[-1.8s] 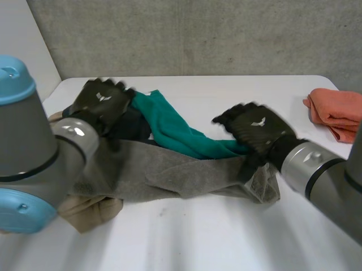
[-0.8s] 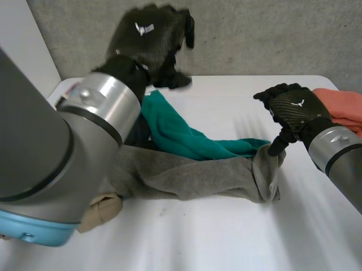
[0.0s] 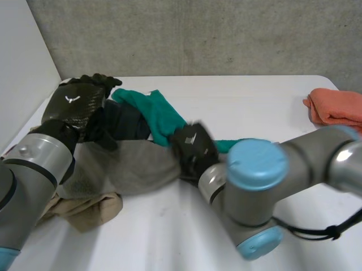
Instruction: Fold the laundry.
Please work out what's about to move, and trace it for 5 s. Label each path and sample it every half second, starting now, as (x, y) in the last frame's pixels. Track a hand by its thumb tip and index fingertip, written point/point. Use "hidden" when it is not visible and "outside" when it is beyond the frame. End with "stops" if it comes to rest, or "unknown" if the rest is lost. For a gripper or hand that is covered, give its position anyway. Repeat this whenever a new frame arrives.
gray towel: (161, 167) (293, 137) (295, 164) (293, 165) (291, 167) (290, 168) (290, 168) (284, 168) (261, 168) (243, 185) (231, 194)
green towel: (180, 130) (175, 132) (178, 133) (120, 111) (80, 99) (76, 103) stops
dark garment: (112, 134) (112, 134) (112, 134) (113, 134) (111, 132) (59, 81) (63, 102) stops
khaki shorts: (62, 183) (62, 183) (62, 183) (62, 183) (61, 183) (60, 182) (60, 182) (47, 156) (35, 112) (37, 131) (38, 143)
left robot hand: (114, 148)/(120, 83) (101, 117)/(124, 65) (185, 160)/(201, 129) (125, 126)/(138, 85) (89, 115)/(99, 78) (25, 62)/(28, 46) (58, 130)/(63, 97) outside outside outside (132, 196)/(145, 150)
right robot hand: (184, 176)/(173, 151) (325, 82)/(318, 64) (298, 135)/(292, 117) (293, 139)/(287, 120) (289, 143)/(282, 124) (286, 146)/(279, 129) (284, 147)/(278, 130) (272, 147)/(265, 129) (240, 158)/(228, 134) (252, 149)/(229, 108) (255, 150)/(231, 112)

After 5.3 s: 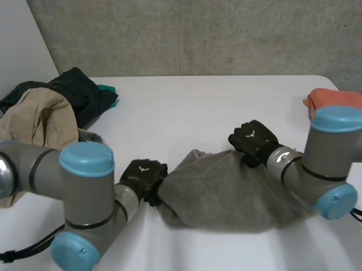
gray towel: (231, 193) (198, 176) (173, 163) (179, 163) (184, 164) (201, 165) (201, 167) (201, 166) (202, 153) (207, 147) (209, 150)
left robot hand: (158, 202)/(166, 176) (151, 204)/(161, 173) (136, 196)/(148, 159) (103, 158)/(116, 116) (117, 162)/(129, 136) (96, 173)/(114, 143) (122, 180)/(138, 151) (112, 159)/(123, 141) (89, 130)/(94, 118) (97, 115)/(99, 83) (105, 159)/(115, 117)
right robot hand: (247, 161)/(234, 147) (259, 166)/(246, 151) (271, 167)/(258, 152) (278, 161)/(264, 146) (279, 163)/(264, 148) (298, 158)/(281, 143) (289, 158)/(274, 145) (290, 155)/(276, 141) (315, 127)/(303, 113) (306, 108)/(297, 76) (305, 143)/(289, 105)

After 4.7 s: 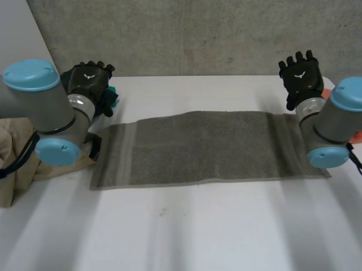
gray towel: (209, 150) (209, 150) (209, 150) (209, 150) (209, 150) (210, 149) (227, 143) (198, 135) (195, 137) (194, 135) (193, 133)
left robot hand: (110, 114)/(113, 69) (101, 188)/(117, 149) (100, 195)/(117, 157) (99, 190)/(115, 153) (102, 191)/(118, 156) (106, 175)/(117, 148) (100, 133)/(102, 121) (102, 86)/(100, 75) (99, 77)/(97, 66) (94, 83)/(92, 72) (88, 89)/(86, 78)
right robot hand: (290, 108)/(282, 63) (315, 166)/(293, 132) (312, 168)/(297, 145) (308, 154)/(297, 136) (312, 156)/(299, 129) (319, 160)/(305, 130) (328, 176)/(309, 137) (277, 181)/(270, 145) (295, 146)/(293, 139) (308, 129)/(305, 119) (321, 111)/(318, 99)

